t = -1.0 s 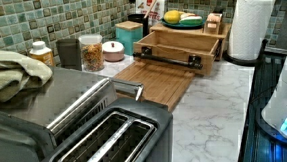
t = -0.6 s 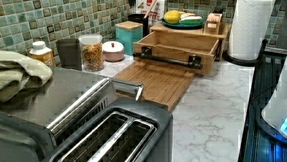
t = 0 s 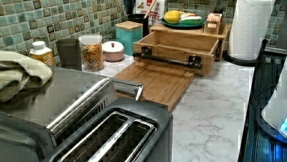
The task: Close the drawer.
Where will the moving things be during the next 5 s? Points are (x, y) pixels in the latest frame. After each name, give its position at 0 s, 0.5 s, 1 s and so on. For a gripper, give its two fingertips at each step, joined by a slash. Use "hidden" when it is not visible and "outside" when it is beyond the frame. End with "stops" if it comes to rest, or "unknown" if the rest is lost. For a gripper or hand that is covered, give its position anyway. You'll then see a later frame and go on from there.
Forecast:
wooden drawer with black handle: (176, 52) (176, 52) (176, 52) (176, 52) (177, 52) (178, 50) (182, 46) (187, 40) stops
black robot gripper: (129, 15)/(130, 14) (138, 34)/(140, 32) (145, 53)/(147, 51) (150, 66)/(153, 65) (154, 68)/(156, 67) (159, 65)/(162, 64) (165, 61)/(168, 60) (173, 53)/(174, 51) (174, 51)/(176, 50) stops

